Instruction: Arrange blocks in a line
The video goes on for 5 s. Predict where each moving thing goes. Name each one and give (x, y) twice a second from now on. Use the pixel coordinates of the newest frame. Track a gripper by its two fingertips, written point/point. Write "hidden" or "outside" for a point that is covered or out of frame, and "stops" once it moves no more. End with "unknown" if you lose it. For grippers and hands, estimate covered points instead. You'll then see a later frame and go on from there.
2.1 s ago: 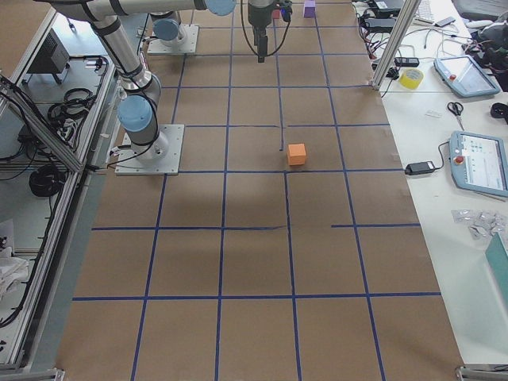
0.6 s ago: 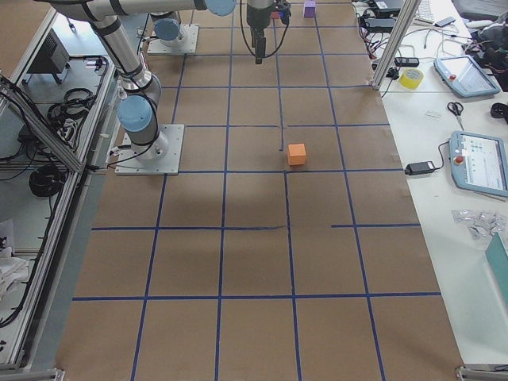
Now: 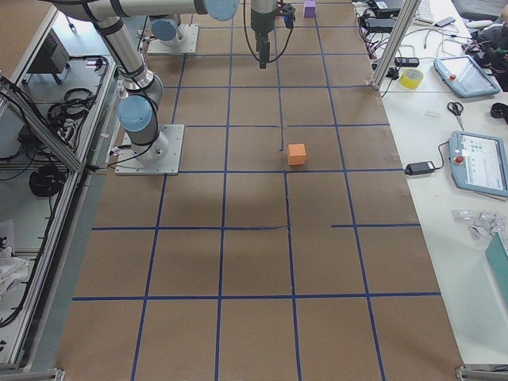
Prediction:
orange block: (296, 154) (296, 154) (296, 154) (296, 154) (296, 154) (296, 154) (298, 145) (301, 127) (305, 109) (305, 94) (303, 84)
robot's right gripper: (260, 53)/(263, 68) (273, 77)/(278, 94) (295, 113)/(300, 131) (305, 131)/(310, 148) (303, 139)/(307, 157) (299, 144)/(302, 162) (292, 146)/(295, 162) (296, 145)/(298, 156) (303, 113)/(304, 122) (303, 83)/(303, 92) (301, 71)/(301, 79)

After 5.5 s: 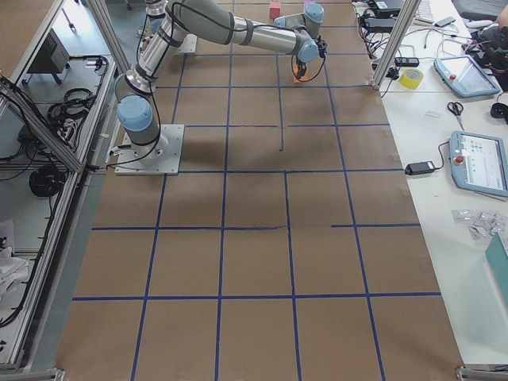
robot's left gripper: outside outside outside outside outside (294, 9)/(295, 18) (306, 37)/(310, 46) (312, 57)/(317, 65) (306, 68)/(311, 76) (302, 70)/(305, 79) (307, 62)/(309, 69)
robot's right gripper: (297, 71)/(298, 79) (297, 68)/(298, 79) (296, 57)/(297, 70) (297, 48)/(298, 62) (291, 56)/(296, 71) (274, 62)/(278, 76) (268, 60)/(272, 74) (271, 55)/(273, 70) stops

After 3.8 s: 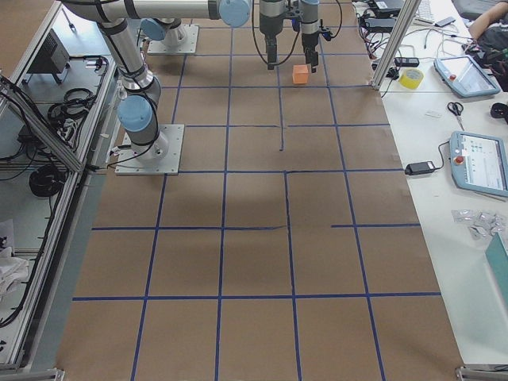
orange block: (300, 74) (301, 69) (303, 65) (305, 51) (307, 15) (302, 10) (298, 5) (295, 5) (292, 7) stops
robot's left gripper: (308, 65)/(314, 73) (302, 71)/(306, 80) (304, 68)/(306, 74) (311, 42)/(313, 48) (309, 13)/(310, 19) (304, 2)/(304, 7) (301, 2)/(301, 7) (296, 5)/(296, 10) (293, 10)/(293, 14) stops

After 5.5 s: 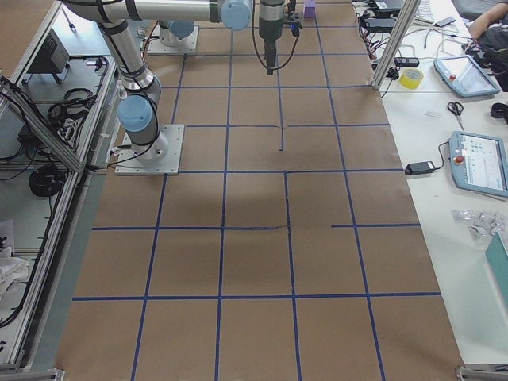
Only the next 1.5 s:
robot's left gripper: (292, 12)/(292, 17) outside/(294, 6) outside outside

